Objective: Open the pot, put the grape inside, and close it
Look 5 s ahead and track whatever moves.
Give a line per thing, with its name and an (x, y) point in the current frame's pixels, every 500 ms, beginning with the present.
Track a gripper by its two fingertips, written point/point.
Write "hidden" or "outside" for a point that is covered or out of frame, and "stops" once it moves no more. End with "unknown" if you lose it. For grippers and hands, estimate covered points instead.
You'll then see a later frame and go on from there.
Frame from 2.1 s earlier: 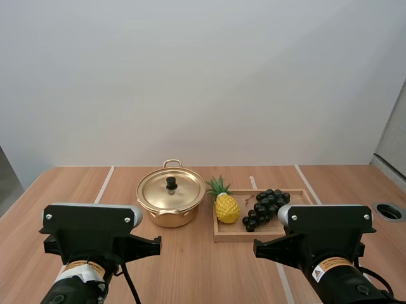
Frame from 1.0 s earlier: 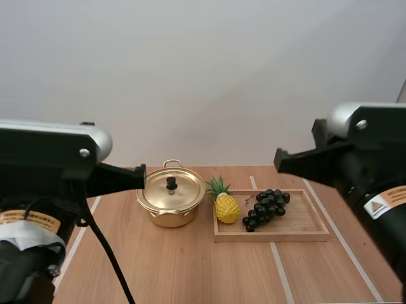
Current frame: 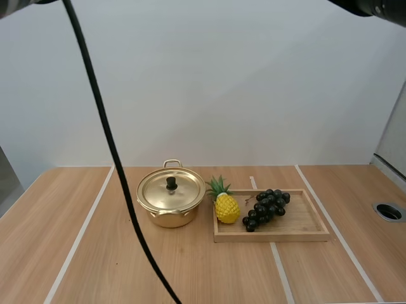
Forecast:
gold pot lid with black knob: (171, 189) (171, 189) (171, 189) (171, 189) (171, 189) (171, 189) (171, 189) (171, 189) (171, 189) (168, 165) (164, 142)
robot's left gripper: outside outside outside/(126, 11) (133, 82)/(157, 105) (157, 131)/(172, 150) (170, 148)/(181, 165) (169, 165)/(179, 181) (169, 166)/(179, 182) (170, 169)/(180, 184) (168, 174)/(179, 188) (171, 175)/(176, 181)
robot's right gripper: outside outside outside (284, 30)/(330, 19) (284, 60)/(327, 46) (285, 69)/(327, 55) stops

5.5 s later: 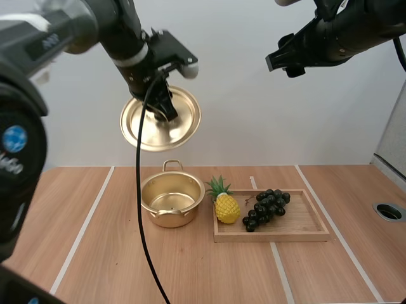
gold pot lid with black knob: (160, 118) (134, 27) hidden hidden hidden hidden hidden hidden hidden hidden hidden
bunch of dark grapes: (266, 208) (266, 208) (266, 208) (266, 208) (266, 208) (266, 208) (266, 208) (266, 208) (267, 207) (268, 204) (270, 201)
robot's left gripper: (161, 105)/(167, 113) outside outside outside stops
robot's right gripper: (284, 63)/(327, 47) (277, 61)/(320, 49) (276, 76)/(319, 73) (286, 126)/(325, 135) (284, 128)/(321, 140) (275, 157)/(304, 178) (265, 192)/(289, 211) (260, 188)/(281, 206) (259, 197)/(280, 214) (257, 199)/(277, 215) (265, 202)/(282, 212)

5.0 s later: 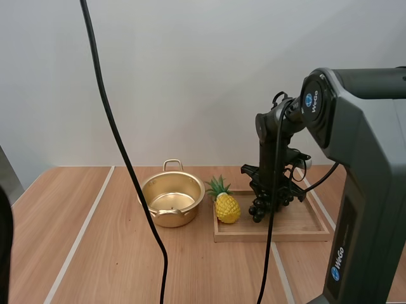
bunch of dark grapes: (270, 201) (281, 148) (289, 87) (222, 73) (190, 113) (164, 147) (167, 160) (169, 172) (169, 184) (168, 192) (167, 193)
robot's right gripper: (265, 202)/(282, 212) (277, 149)/(292, 156) (275, 88)/(293, 90) (213, 80)/(227, 77) (182, 126)/(190, 121) (156, 150)/(163, 146) (158, 149)/(164, 144) (162, 175)/(167, 171) (164, 190)/(168, 186) (165, 202)/(169, 199) (155, 206)/(172, 196)

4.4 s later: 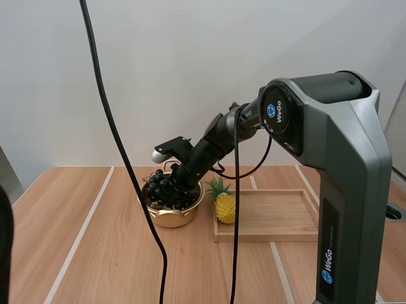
gold pot lid with black knob: hidden hidden hidden hidden hidden hidden hidden hidden hidden (121, 23) (140, 109)
robot's left gripper: outside outside outside outside outside outside outside outside outside (117, 12)/(129, 20) (138, 100)/(145, 106)
robot's right gripper: (165, 201)/(169, 198) (158, 206)/(171, 197) (151, 184)/(169, 172) (157, 167)/(176, 154) (198, 123)/(222, 113) (213, 114)/(242, 98) (255, 154)/(290, 125) (278, 180)/(279, 179) stops

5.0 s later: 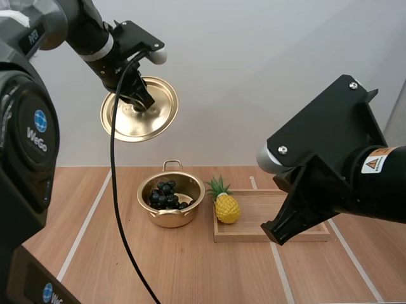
gold pot lid with black knob: (140, 109) (157, 138) (160, 152) (164, 166) (165, 173) (167, 178) (170, 181) (170, 186) stops
robot's left gripper: (138, 100)/(145, 106) (158, 128)/(162, 136) (162, 154)/(166, 161) (165, 160)/(169, 166) (170, 163)/(173, 170) (169, 170)/(172, 177) (172, 172)/(176, 178) (173, 177)/(176, 183) (174, 182)/(177, 188) (174, 182)/(177, 188) (170, 167)/(183, 182)

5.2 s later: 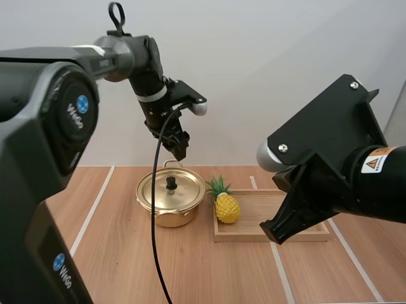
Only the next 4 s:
robot's left gripper: (169, 144)/(183, 161) (145, 66)/(173, 88) outside/(131, 15) (72, 18)/(72, 18) (96, 114)/(96, 114) (91, 127)/(91, 127) (107, 156)/(107, 156) (124, 200)/(124, 200) (127, 217)/(127, 217)
robot's right gripper: (278, 180)/(278, 180) (279, 180)/(279, 180) (280, 180)/(280, 180) (274, 180)/(274, 180) (311, 145)/(311, 145) (331, 121)/(331, 121) (301, 191)/(301, 191) (293, 220)/(293, 220) (294, 225)/(294, 225)

